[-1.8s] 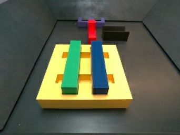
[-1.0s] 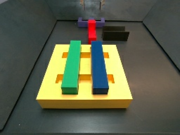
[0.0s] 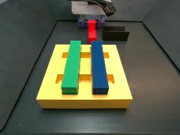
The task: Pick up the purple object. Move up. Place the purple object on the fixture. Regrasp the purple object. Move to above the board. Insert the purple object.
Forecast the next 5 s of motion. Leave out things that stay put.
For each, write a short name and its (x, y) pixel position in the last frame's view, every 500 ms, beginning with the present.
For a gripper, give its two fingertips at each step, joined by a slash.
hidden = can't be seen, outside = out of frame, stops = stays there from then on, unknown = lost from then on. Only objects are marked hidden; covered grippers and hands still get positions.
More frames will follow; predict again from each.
purple three-legged block: (91, 23) (91, 23) (91, 23) (91, 23) (91, 22) (91, 19) (91, 14) (91, 13) (98, 8) (106, 3) (113, 1)
robot gripper: (83, 26)/(98, 26) (86, 26)/(96, 26) (87, 26)/(94, 26) (88, 26)/(95, 26) (87, 26)/(94, 26) (87, 23)/(94, 23) (87, 18)/(95, 18) (87, 17)/(95, 17) (94, 10)/(102, 10) (101, 4)/(110, 4) (109, 2)/(118, 1)

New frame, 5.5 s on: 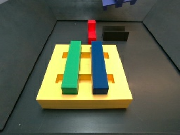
purple three-legged block: (120, 1) (122, 4) (124, 11) (124, 19) (121, 25) (119, 27) (118, 28) stops
robot gripper: (116, 0)/(125, 0) (119, 3)/(128, 1) (121, 9)/(130, 8) (122, 18)/(131, 17) (119, 23)/(128, 23) (116, 26)/(125, 25) (113, 25)/(129, 24) (112, 24)/(132, 23) (112, 21)/(132, 21) stops

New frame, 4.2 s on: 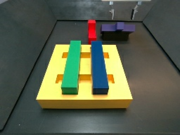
robot gripper: (112, 20)/(132, 20) (112, 21)/(132, 21) (112, 22)/(132, 22) (110, 24)/(130, 24) (110, 25)/(130, 25) (110, 27)/(129, 27) (113, 28)/(126, 28) (115, 27)/(124, 27) (115, 26)/(123, 26) (115, 26)/(123, 26) (115, 24)/(123, 24)

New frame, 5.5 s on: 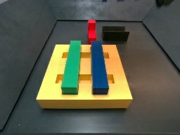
purple three-legged block: (121, 0) hidden hidden hidden (89, 0) (96, 25) (93, 49) (89, 55) (84, 55) (83, 55) (84, 56)
robot gripper: outside outside outside outside outside (88, 24)/(109, 23) (85, 44)/(103, 43) (80, 50)/(98, 50) (76, 51)/(94, 50) (74, 51)/(92, 51) (76, 52)/(94, 51)

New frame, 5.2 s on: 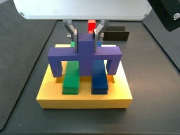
purple three-legged block: (85, 56) (88, 56) (89, 56) (88, 56) (86, 58) (85, 60) (85, 63) (85, 64) (84, 65) stops
robot gripper: (76, 52)/(95, 52) (79, 51)/(97, 51) (80, 51)/(98, 50) (79, 52)/(97, 51) (78, 53)/(96, 53) (77, 55)/(95, 55) (77, 58)/(94, 58) (76, 60)/(94, 59) (76, 61)/(93, 61) stops

